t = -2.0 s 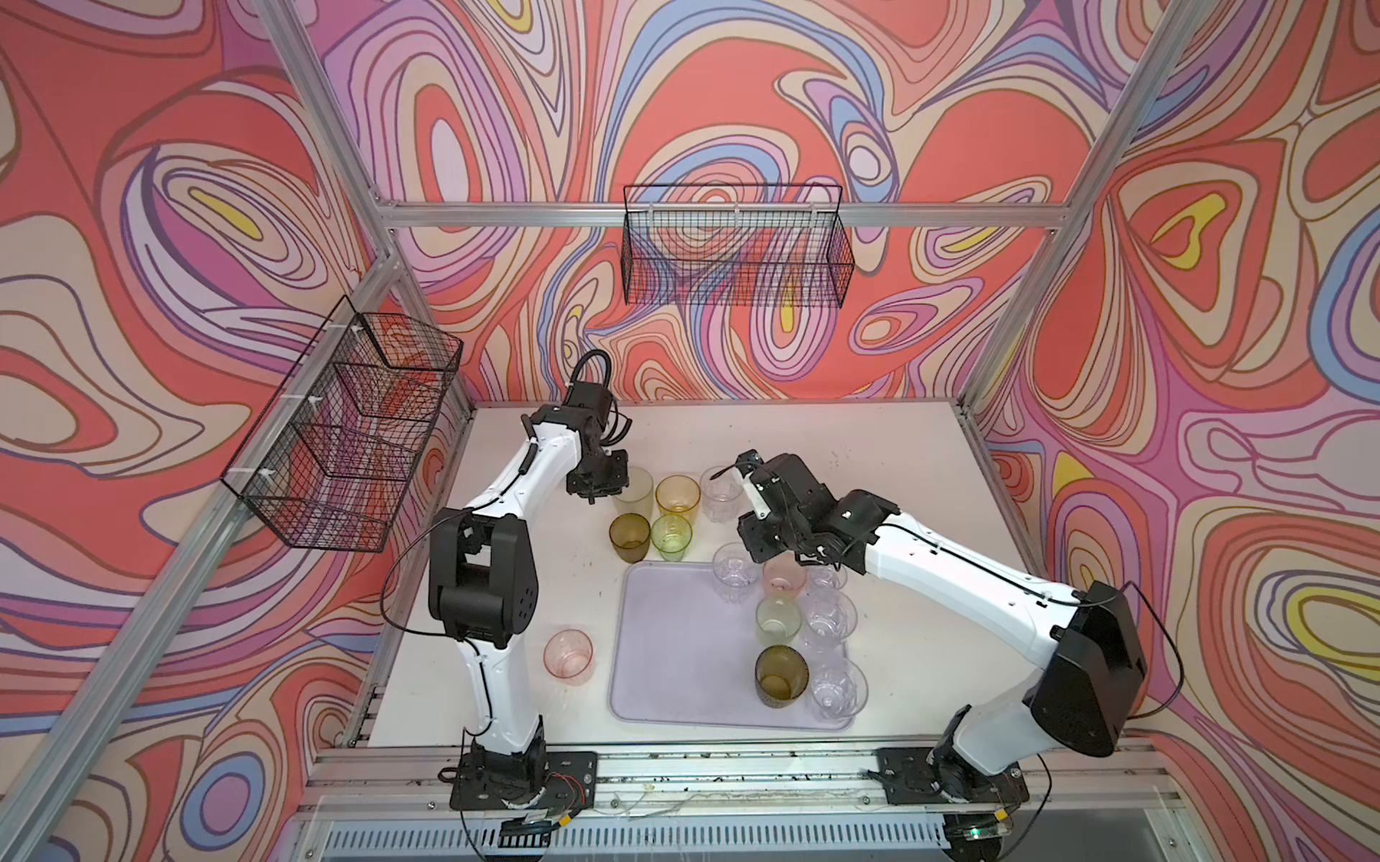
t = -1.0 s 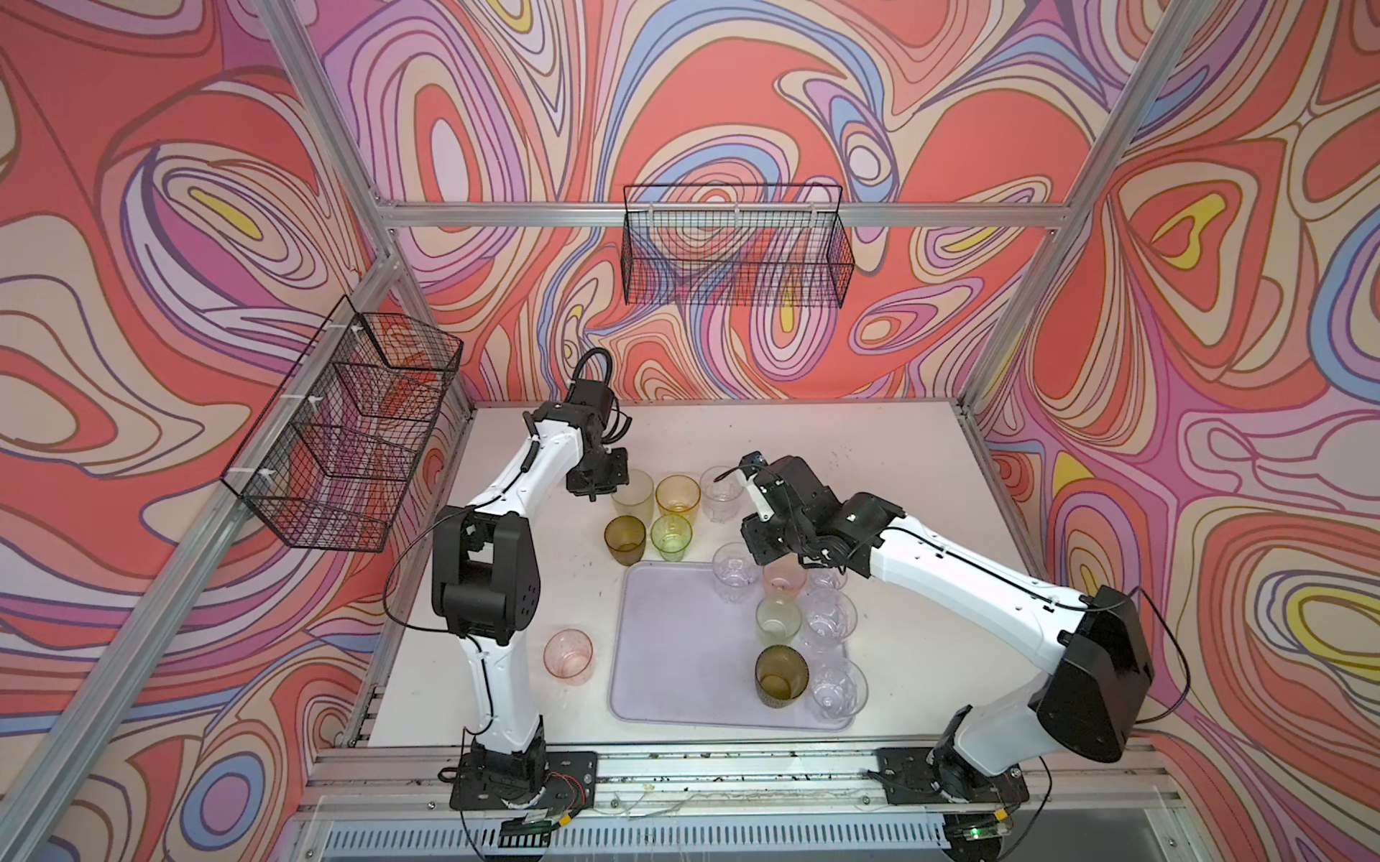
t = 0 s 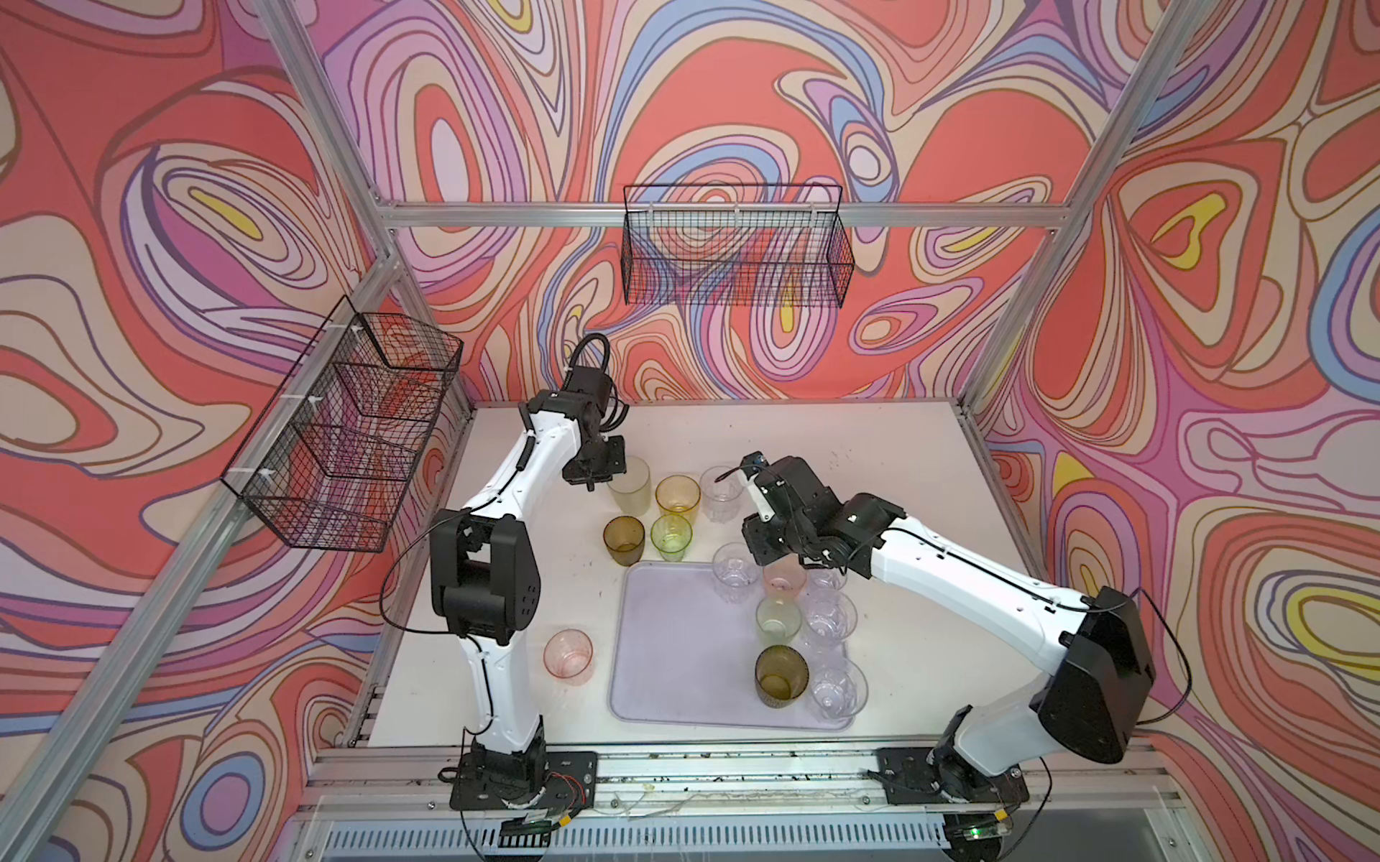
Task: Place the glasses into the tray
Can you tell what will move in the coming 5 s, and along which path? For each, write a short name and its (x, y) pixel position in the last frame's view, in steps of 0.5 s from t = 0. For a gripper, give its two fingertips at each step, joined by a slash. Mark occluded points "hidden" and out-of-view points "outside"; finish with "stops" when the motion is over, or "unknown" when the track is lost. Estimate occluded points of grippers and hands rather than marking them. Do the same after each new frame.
tall pale frosted glass: (630, 485) (625, 483) (625, 485) (628, 501) (634, 526) (644, 560) (662, 586) (689, 596) (706, 601) (720, 608) (728, 610)
robot's left gripper: (608, 478)/(609, 477) (602, 476)/(603, 476) (602, 478)/(603, 478) (601, 491)/(603, 491) (607, 520)/(608, 519) (612, 563)/(613, 563) (631, 583)/(633, 583) (664, 588)/(665, 588) (679, 588)/(681, 589) (696, 597)/(697, 597) (703, 595)/(705, 595)
robot's right gripper: (744, 533)/(759, 526) (742, 529)/(758, 522) (741, 527)/(759, 519) (738, 515)/(758, 508) (735, 496)/(759, 492) (724, 492)/(748, 489) stops

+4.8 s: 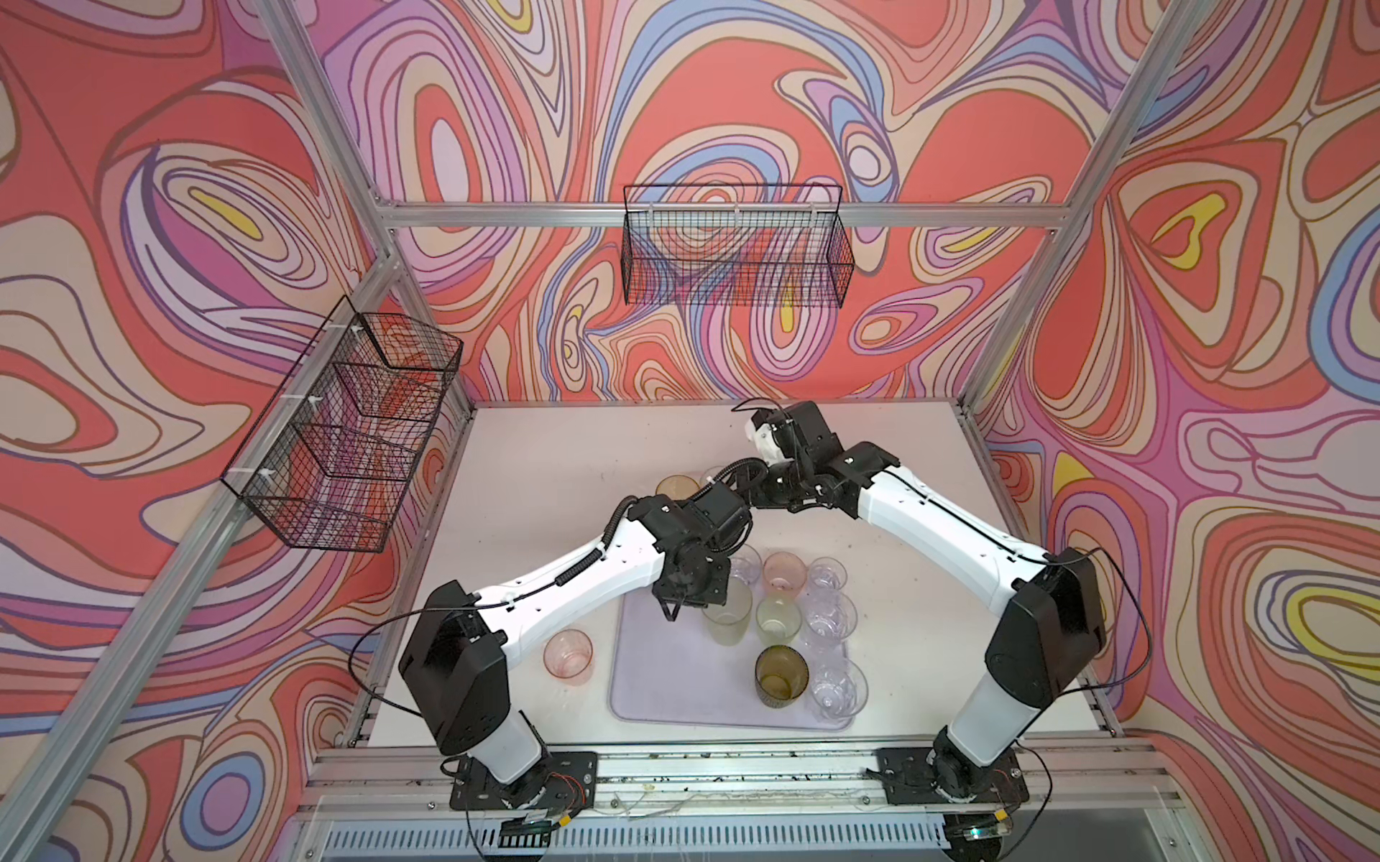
robot's left gripper: (702, 597)/(704, 598) (706, 596)/(707, 596) (707, 599)/(709, 599) (708, 601)/(709, 601) (706, 601)/(710, 601) (692, 587)/(718, 592) (678, 560)/(712, 568) (648, 528)/(681, 534) (615, 509)/(644, 511) (604, 519)/(627, 517) (600, 538)/(619, 534)

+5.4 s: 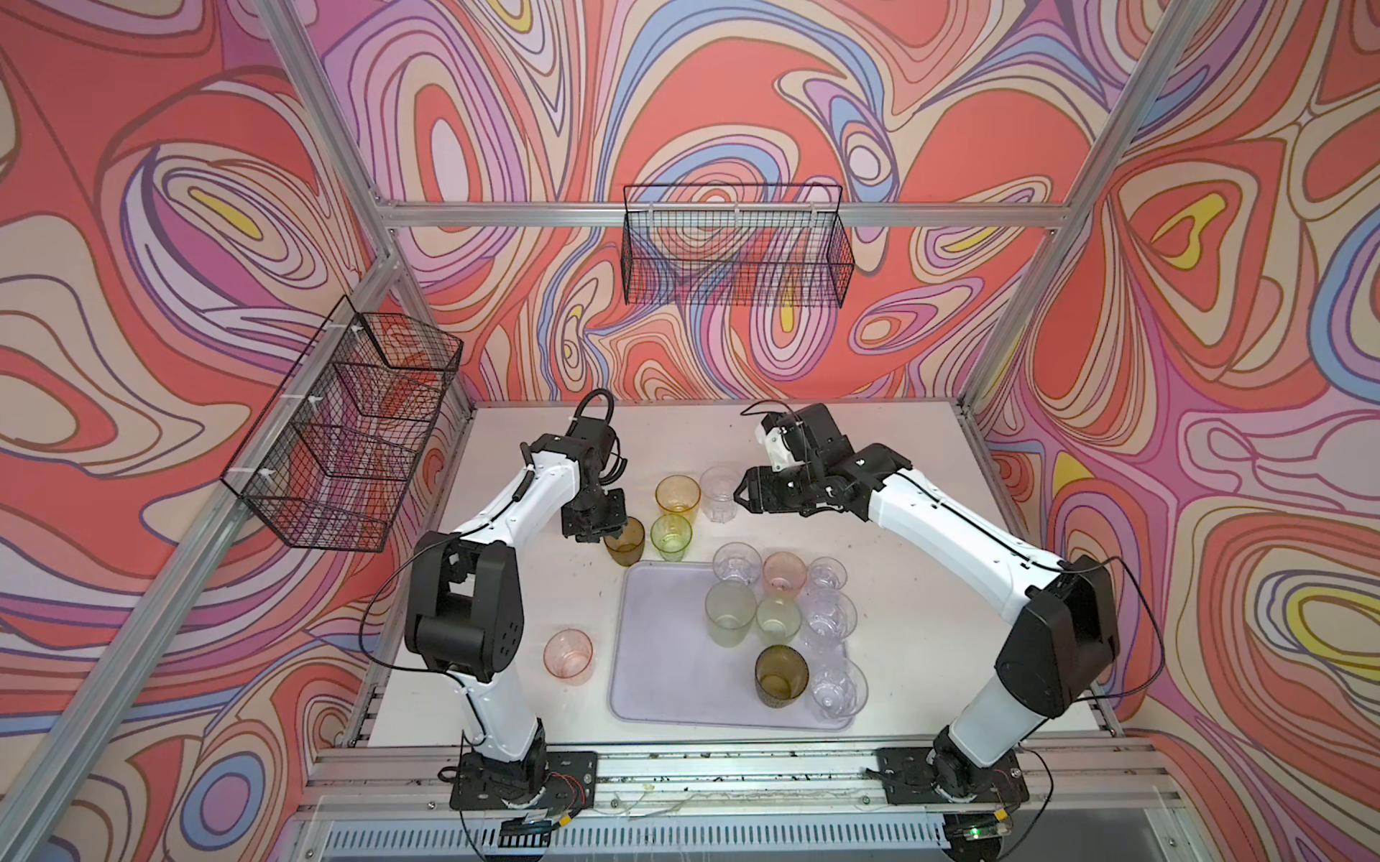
olive brown glass: (623, 539) (623, 539) (620, 540) (617, 541) (624, 558) (632, 578) (641, 599) (655, 625) (674, 651) (700, 670) (715, 678)
robot's left gripper: (600, 539)/(617, 535) (603, 542)/(614, 540) (603, 542)/(607, 541) (599, 543)/(601, 543) (594, 542)/(596, 542) (606, 560)/(608, 560) (615, 596)/(617, 596) (632, 626)/(634, 625) (651, 650)/(653, 650) (675, 672)/(677, 673) (693, 673)/(696, 673)

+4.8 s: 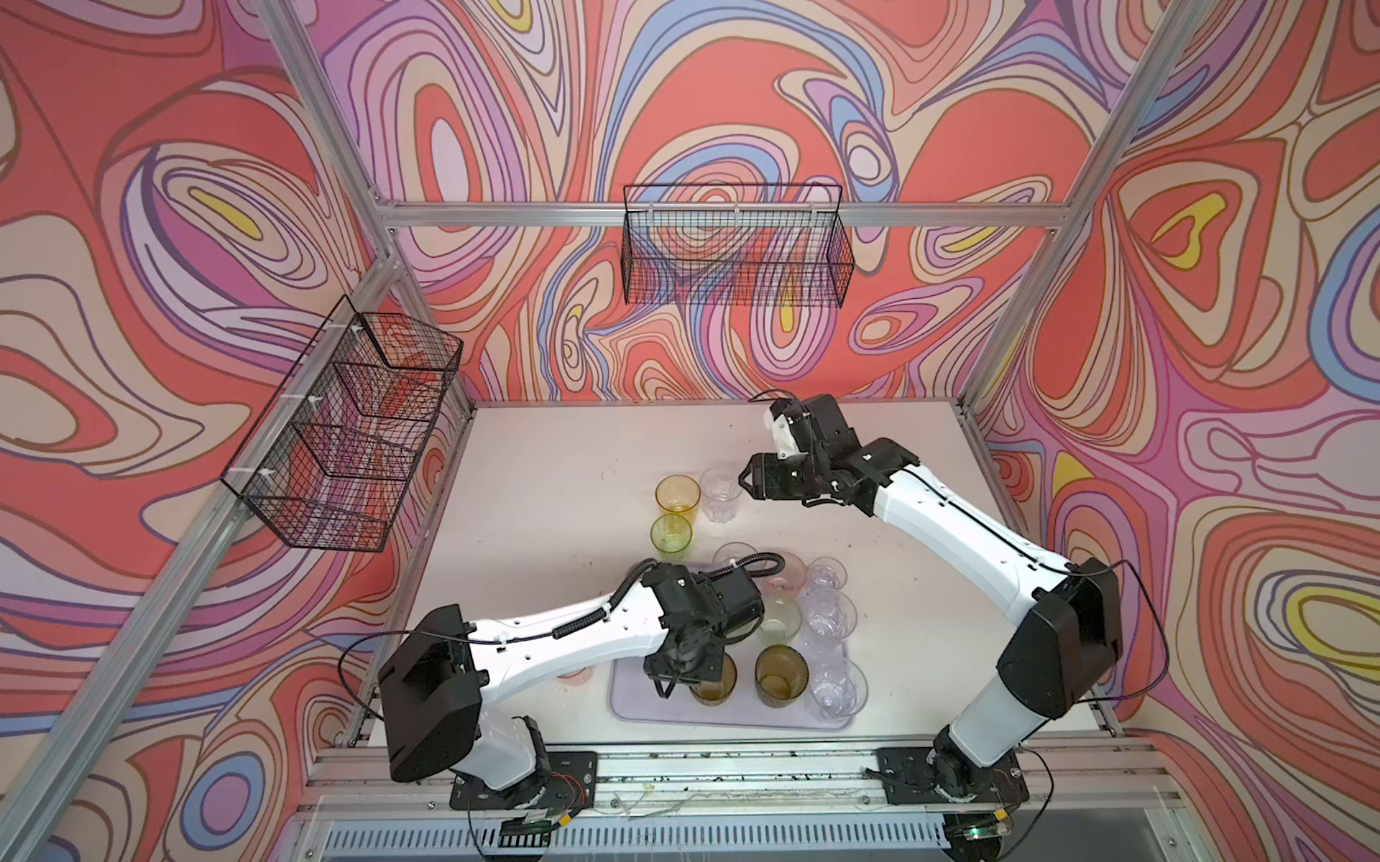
robot's left gripper: (687, 673)/(690, 674) (697, 676)/(699, 676) (704, 675)/(706, 676) (706, 674)/(709, 675) (706, 672)/(708, 672) (705, 672)/(709, 673) (700, 672)/(711, 674) (703, 659)/(721, 664) (682, 621)/(701, 626) (655, 581)/(674, 583) (647, 548)/(664, 549)

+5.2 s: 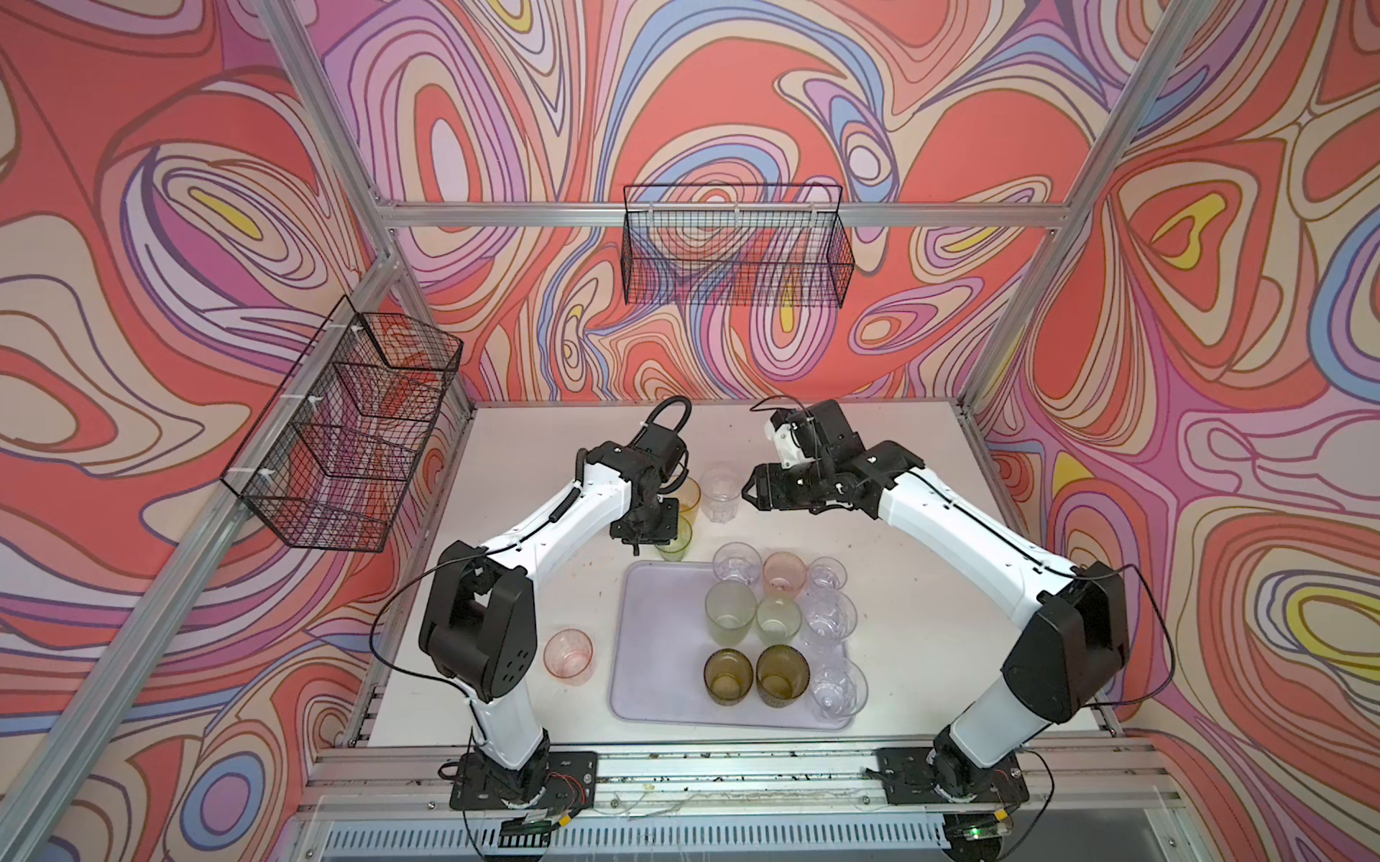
small green glass: (671, 537) (671, 537) (671, 537) (670, 536) (665, 534) (661, 546) (677, 559) (684, 561) (686, 567) stops
robot's left gripper: (645, 539)/(663, 539) (646, 536)/(660, 535) (651, 539)/(659, 538) (652, 540)/(654, 539) (645, 535)/(647, 534) (638, 548)/(641, 548) (656, 560)/(659, 560) (664, 560)/(666, 561) (666, 566)/(668, 567) stops

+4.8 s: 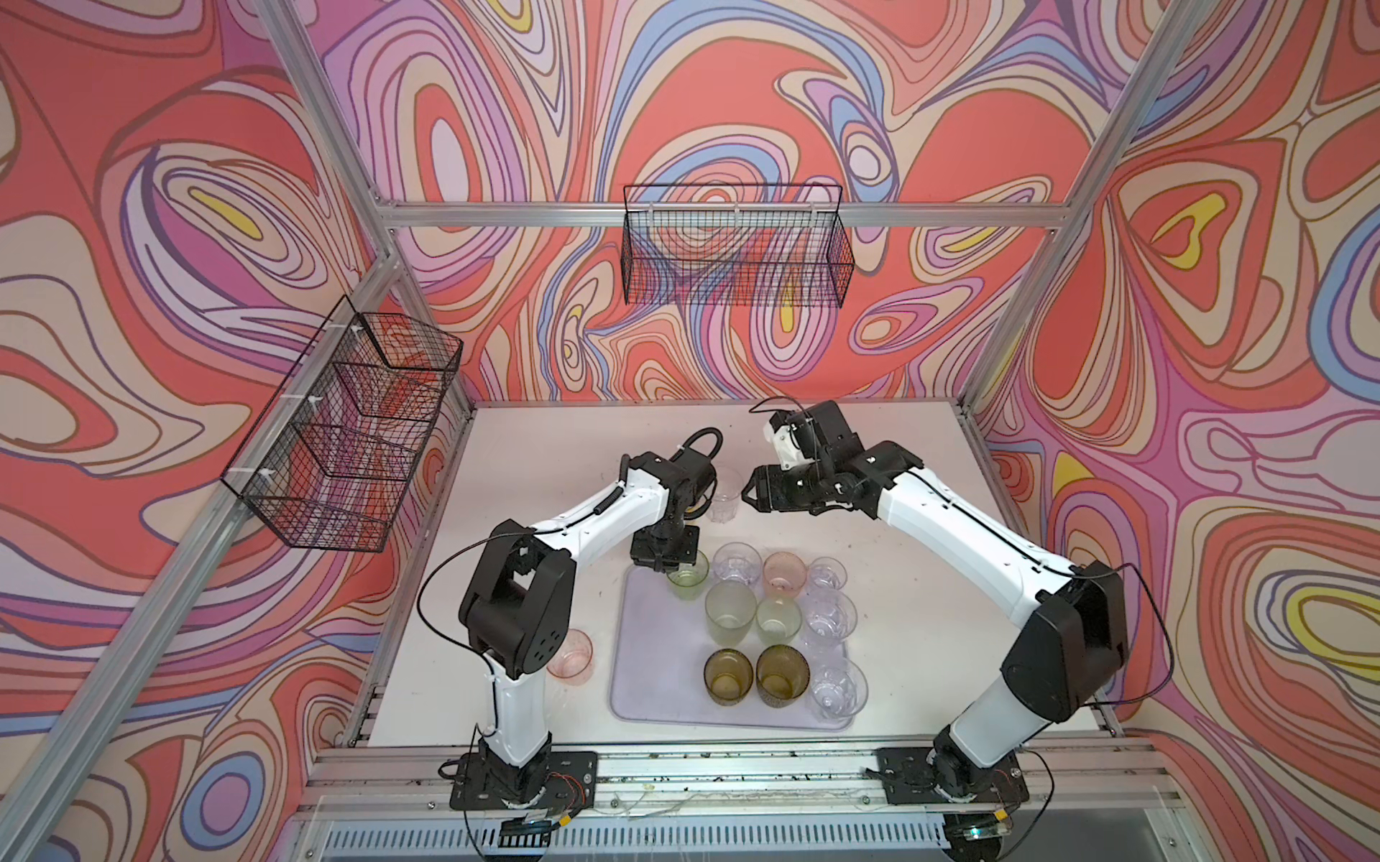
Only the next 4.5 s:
robot's left gripper: (667, 571)/(670, 571) (664, 570)/(672, 571) (662, 561)/(676, 563) (655, 531)/(673, 533) (652, 502)/(671, 503) (652, 501)/(669, 501) (654, 505)/(667, 505) (656, 504)/(664, 504) (656, 502)/(658, 502) (652, 494)/(654, 494)

